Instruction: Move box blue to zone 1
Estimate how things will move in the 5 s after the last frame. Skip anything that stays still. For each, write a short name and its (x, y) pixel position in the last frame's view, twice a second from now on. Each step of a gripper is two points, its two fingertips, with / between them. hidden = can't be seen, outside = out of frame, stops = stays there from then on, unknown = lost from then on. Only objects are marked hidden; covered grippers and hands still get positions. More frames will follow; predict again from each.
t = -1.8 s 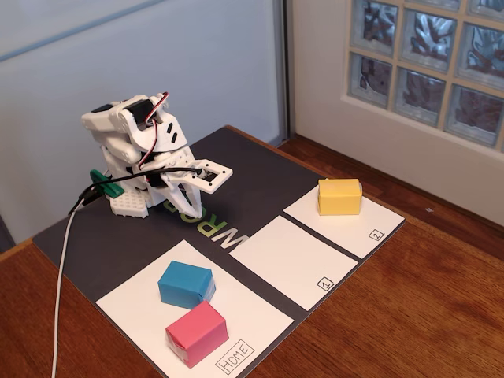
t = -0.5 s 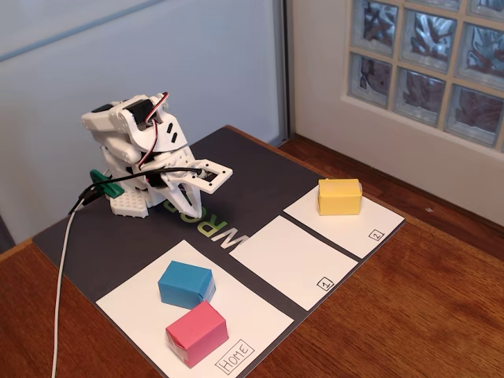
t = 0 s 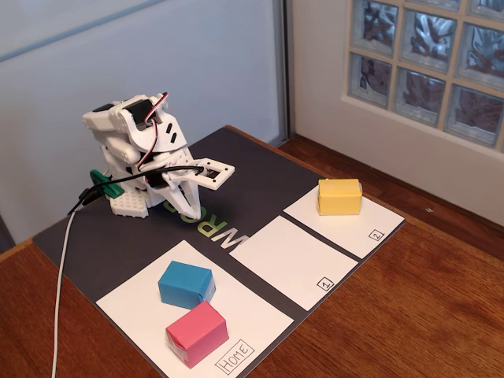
blue box: (187, 285) (187, 285) (187, 285) (187, 285) (187, 285) (187, 285) (187, 285) (187, 285) (192, 267) (202, 237) (221, 215)
gripper: (192, 220)/(192, 220) (187, 195)/(187, 195) (172, 197)/(172, 197) (170, 231)/(170, 231) (187, 264)/(187, 265) (192, 259)/(173, 294) (197, 254)/(177, 289) (202, 272)/(181, 309) (202, 276)/(192, 294) (200, 237)/(190, 254) (251, 198)/(243, 213)

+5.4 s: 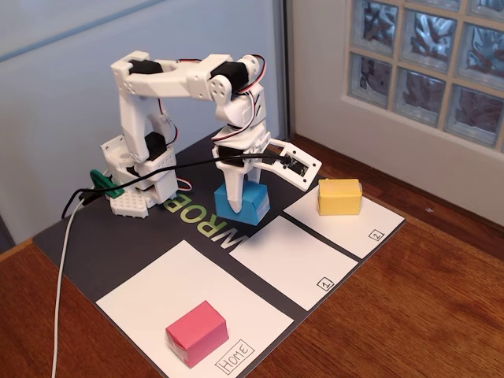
blue box: (242, 202) (265, 228) (276, 237) (287, 247) stops
gripper: (258, 194)/(246, 208) (281, 216)/(269, 230) (298, 235)/(285, 248) (307, 239)/(289, 257) (311, 223)/(288, 248) (266, 183)/(263, 185) (210, 184)/(210, 185) (184, 206)/(184, 206) (185, 213)/(184, 213) (189, 221)/(189, 221) (189, 221)/(189, 221)

